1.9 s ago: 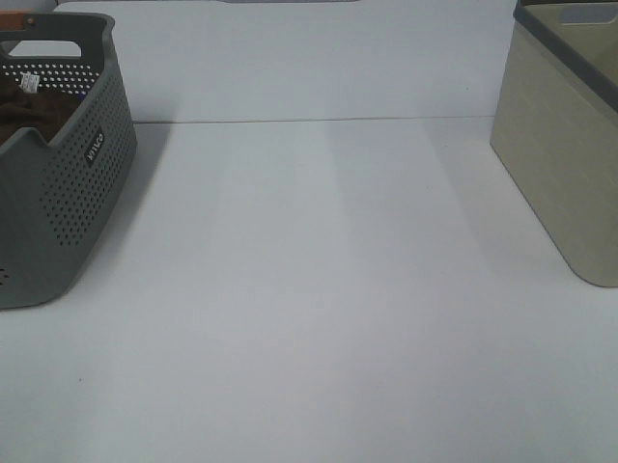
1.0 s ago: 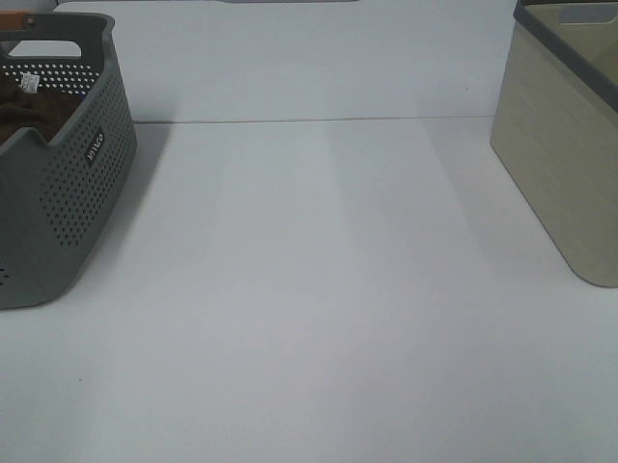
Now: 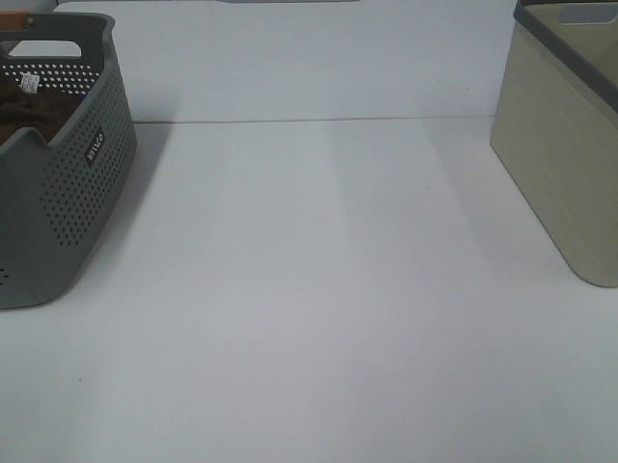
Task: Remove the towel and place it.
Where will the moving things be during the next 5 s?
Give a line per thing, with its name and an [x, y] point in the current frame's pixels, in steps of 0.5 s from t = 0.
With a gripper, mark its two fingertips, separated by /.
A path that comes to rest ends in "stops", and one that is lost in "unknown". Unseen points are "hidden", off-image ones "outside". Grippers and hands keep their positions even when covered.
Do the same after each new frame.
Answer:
left gripper: outside outside outside outside outside outside outside outside outside [3, 64]/[41, 62] [13, 88]/[36, 85]

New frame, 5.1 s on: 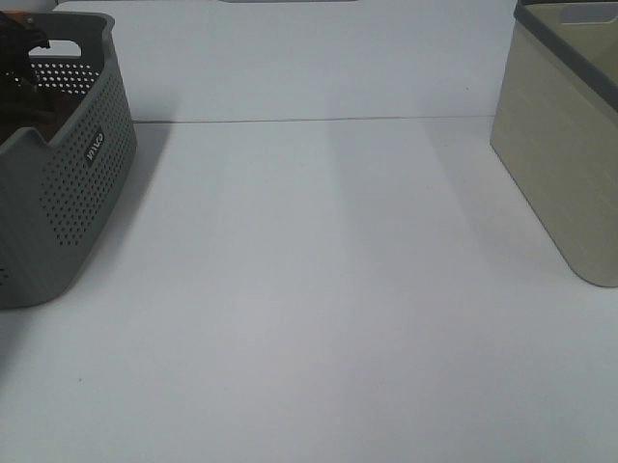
brown towel: [31, 112] [32, 109] [34, 93] [46, 63] [89, 59] [212, 98] [276, 119] [286, 109] [281, 103] [286, 101] [286, 100]
left gripper: [15, 95]/[35, 91] [10, 81]/[20, 79] [3, 37]/[10, 36] outside outside outside outside outside outside outside outside
right gripper: outside outside outside outside outside outside [494, 180]/[496, 172] [451, 143]/[441, 139] [431, 138]/[438, 131] [425, 148]/[450, 141] [411, 186]/[434, 183]

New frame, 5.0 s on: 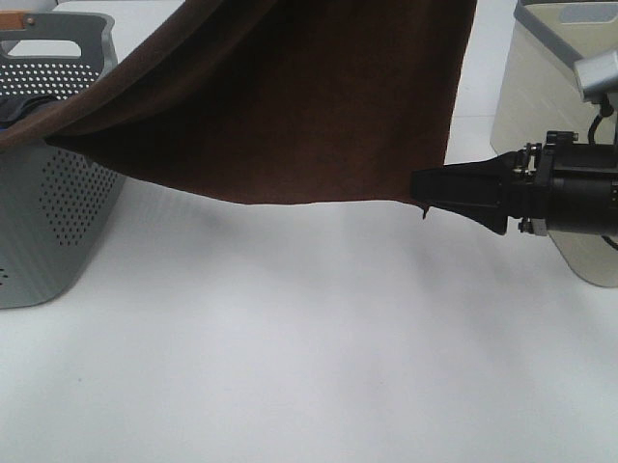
brown towel: [286, 100] [293, 99] [294, 102] [295, 103] [297, 105] [294, 108] [398, 99] [393, 92] [374, 81] [359, 68] [344, 54]
right gripper: [411, 186]/[434, 183] [400, 189]/[420, 185] [376, 191]/[398, 186] [384, 179]/[402, 176] [399, 167]/[409, 164] [414, 131]/[420, 124] outside outside outside outside outside

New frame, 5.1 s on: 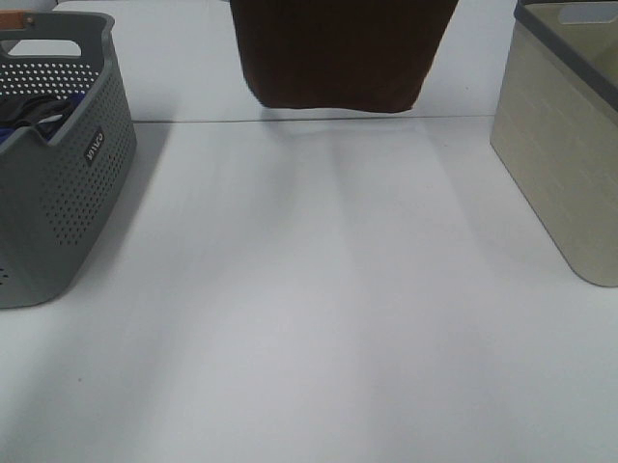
brown towel: [340, 50] [329, 88] [333, 114] [336, 166] [340, 237] [325, 275] [309, 313] [301, 334] stops
left gripper: outside outside outside [178, 111]/[194, 110] [149, 248]/[167, 247] [134, 301]/[159, 305] [119, 355]/[151, 363] [121, 348]/[158, 357] [142, 270]/[183, 277] [164, 192]/[208, 198] [168, 158]/[213, 163]
right gripper: outside outside outside [502, 136]/[509, 144] [541, 230]/[551, 242] [541, 253]/[552, 271] [542, 275]/[554, 299] [525, 261]/[540, 285] [490, 205]/[508, 221] [454, 150]/[477, 157] [419, 143]/[443, 145]

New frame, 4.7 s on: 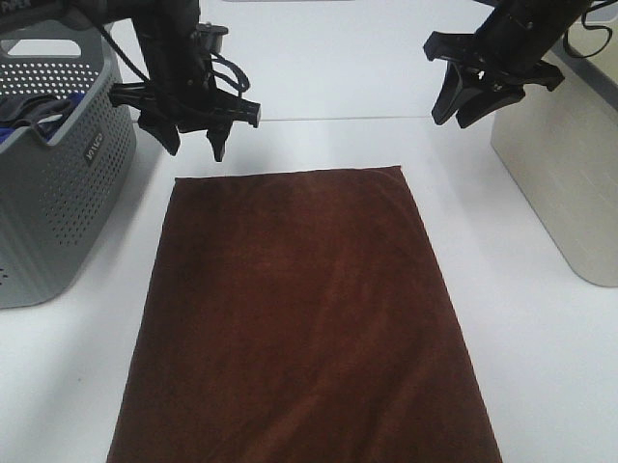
brown towel: [301, 334] [301, 334] [301, 334] [302, 334] [308, 332] [310, 329] [308, 325] [306, 318] [303, 305] [300, 302] [296, 297]
left gripper: [174, 155]/[219, 161] [163, 160]/[207, 164] [160, 161]/[203, 164] [162, 156]/[206, 159] [165, 166]/[207, 167] [176, 178]/[209, 177] [190, 169]/[208, 168] [205, 146]/[212, 145] [220, 103]/[227, 102] [229, 103]/[236, 102] [232, 99]/[239, 97]
right gripper: [437, 123]/[463, 127] [403, 160]/[426, 160] [386, 174]/[405, 173] [393, 176]/[401, 176] [406, 171]/[411, 171] [410, 159]/[416, 159] [408, 153]/[414, 153] [405, 137]/[411, 137] [400, 106]/[406, 106] [396, 104]/[403, 105] [392, 95]/[399, 96]

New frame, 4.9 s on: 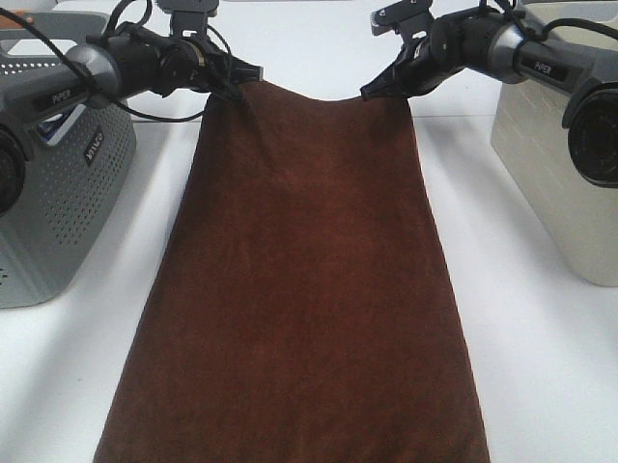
left gripper: [233, 98]/[240, 96] [224, 102]/[232, 99] [221, 104]/[230, 98] [219, 109]/[233, 103] [218, 113]/[234, 106] outside outside outside outside outside outside
right gripper: [392, 96]/[400, 97] [387, 84]/[395, 87] [377, 64]/[388, 93] [377, 69]/[388, 98] [379, 64]/[395, 88] [384, 48]/[414, 58] [390, 32]/[432, 27] outside outside [591, 95]/[604, 118] outside

